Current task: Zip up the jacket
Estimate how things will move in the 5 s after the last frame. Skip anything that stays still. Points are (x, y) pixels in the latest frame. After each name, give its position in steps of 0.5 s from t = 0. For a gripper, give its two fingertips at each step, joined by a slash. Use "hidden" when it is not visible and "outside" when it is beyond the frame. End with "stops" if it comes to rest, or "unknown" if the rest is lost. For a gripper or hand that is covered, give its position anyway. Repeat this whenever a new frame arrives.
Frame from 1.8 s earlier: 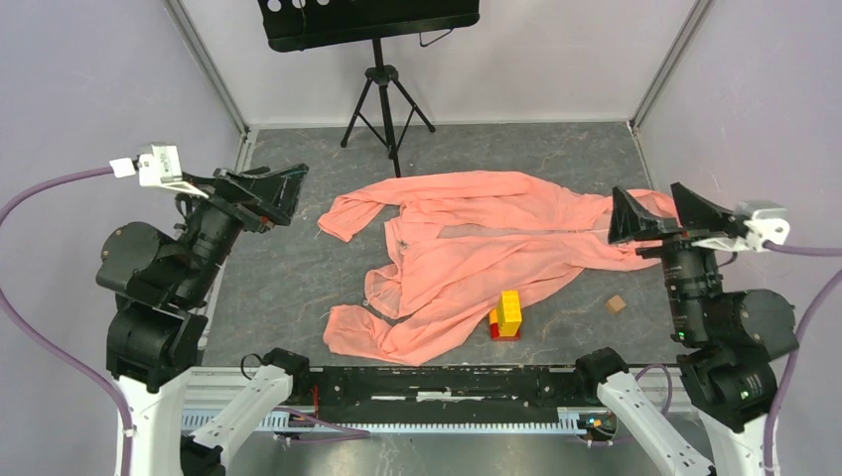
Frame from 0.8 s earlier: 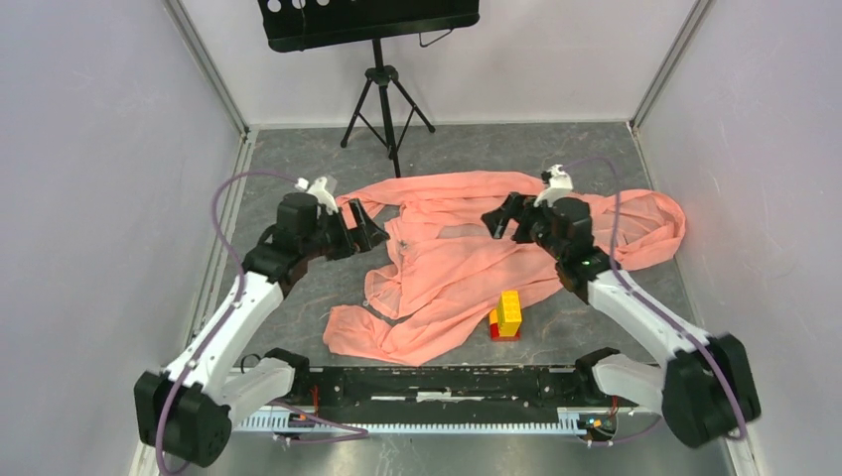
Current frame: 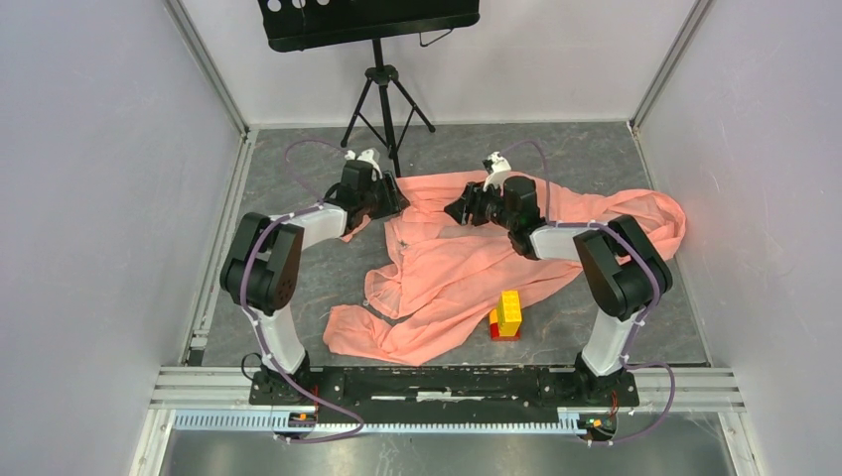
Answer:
robot's left gripper: (396, 208)/(409, 204) (407, 205)/(414, 204) (415, 205)/(415, 205) (412, 206)/(412, 206) (413, 206)/(415, 204) (411, 214)/(417, 210) (417, 209)/(417, 209) (421, 205)/(421, 205) (421, 208)/(421, 208) (420, 204)/(420, 204) (411, 209)/(418, 203)
robot's right gripper: (447, 208)/(460, 205) (448, 210)/(454, 208) (437, 213)/(445, 210) (425, 212)/(435, 205) (419, 213)/(430, 205) (420, 210)/(430, 203) (422, 219)/(432, 211) (418, 216)/(428, 205) (415, 214)/(424, 204) (415, 213)/(422, 204) (415, 211)/(415, 211)

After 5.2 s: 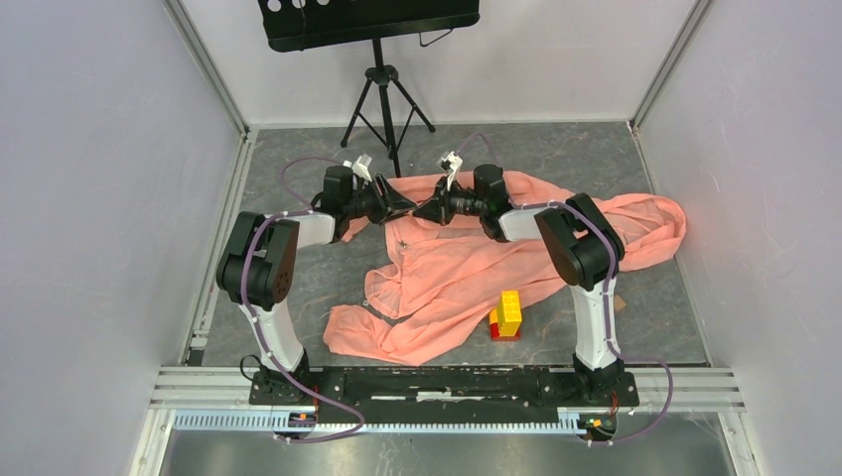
robot's right gripper: (415, 213)/(415, 213) (417, 216)/(417, 216) (417, 216)/(417, 216) (419, 218)/(423, 213) (436, 227)/(447, 219) (431, 230)/(438, 235) (423, 216)/(430, 229) (422, 208)/(427, 219) (427, 200)/(431, 212) (427, 194)/(427, 210) (435, 200)/(435, 217)

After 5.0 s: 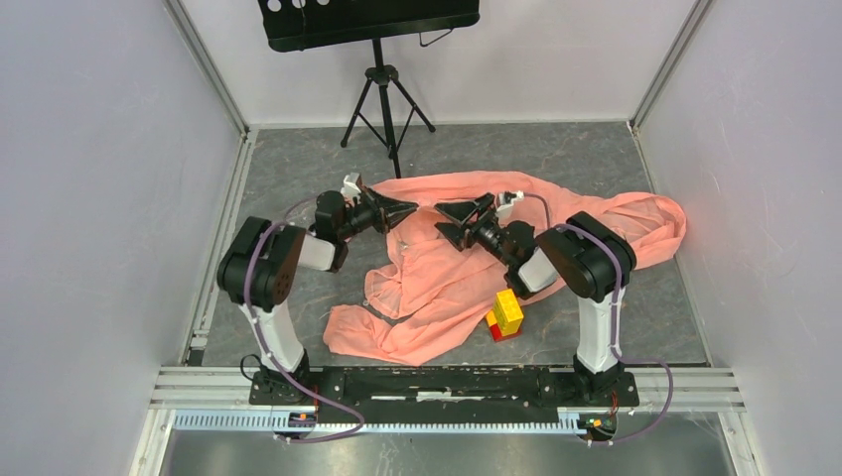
robot's left gripper: (418, 206)/(418, 206) (417, 204)/(417, 204) (416, 206)/(416, 206) (409, 210)/(409, 210) (409, 203)/(409, 203) (410, 202)/(410, 202) (403, 211)/(407, 207) (404, 234)/(421, 225) (414, 237)/(424, 232) (421, 215)/(421, 215) (424, 207)/(424, 207)
robot's right gripper: (437, 205)/(437, 223) (443, 195)/(443, 214) (445, 196)/(446, 204) (447, 207)/(447, 207) (443, 206)/(446, 221) (444, 187)/(443, 204) (439, 205)/(439, 205) (443, 216)/(443, 216) (442, 219)/(442, 219) (450, 214)/(466, 221) (428, 217)/(434, 221)

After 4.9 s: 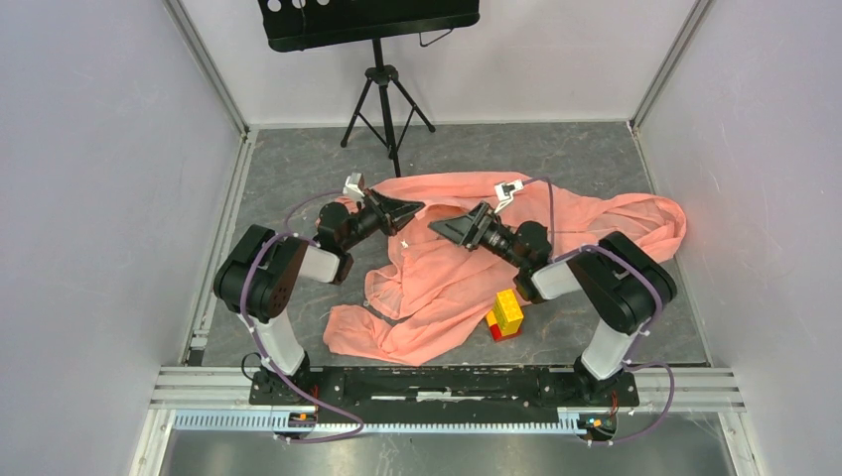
robot's left gripper: (425, 205)/(425, 205) (423, 207)/(423, 207) (423, 209)/(423, 209) (423, 212)/(423, 212) (424, 210)/(424, 210) (425, 211)/(425, 211) (402, 230)/(414, 216) (399, 262)/(404, 259) (404, 254)/(406, 252) (407, 249)/(409, 247) (409, 245)/(409, 245)
robot's right gripper: (431, 222)/(439, 225) (423, 207)/(425, 218) (428, 206)/(428, 213) (428, 211)/(428, 216) (424, 217)/(425, 219) (423, 218)/(423, 218) (423, 221)/(423, 221) (431, 216)/(431, 216) stops

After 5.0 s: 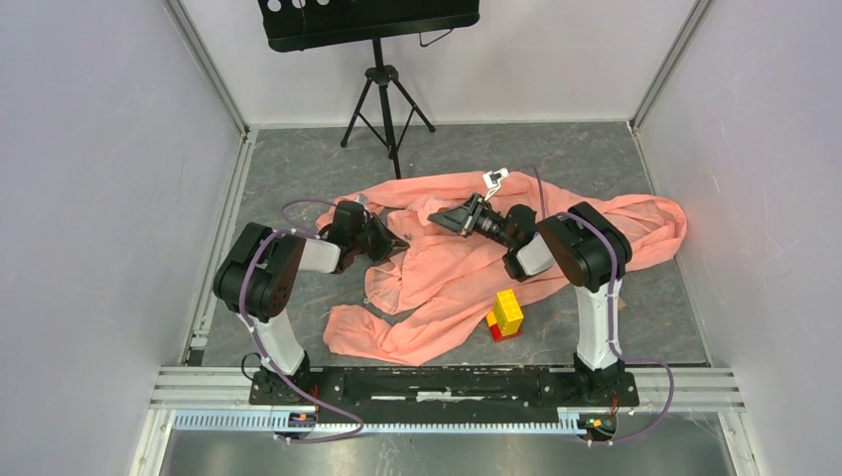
robot's left gripper: (409, 245)/(409, 245) (418, 254)/(418, 254) (422, 262)/(422, 262) (405, 273)/(412, 268) (404, 260)/(411, 254) (402, 266)/(408, 258) (406, 263)/(408, 260) (428, 260)/(428, 260) (425, 302)/(433, 306) (413, 291)/(422, 290) (430, 305)/(433, 303)

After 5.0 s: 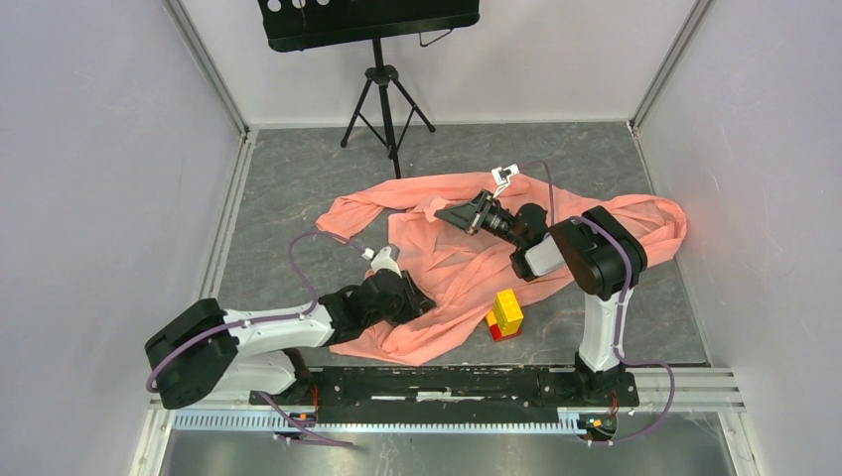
robot's left gripper: (430, 305)/(433, 303) (430, 306)/(434, 305) (432, 309)/(435, 307) (438, 303)/(443, 301) (442, 295)/(451, 291) (425, 252)/(434, 246) (431, 294)/(438, 292) (435, 293)/(439, 291) stops

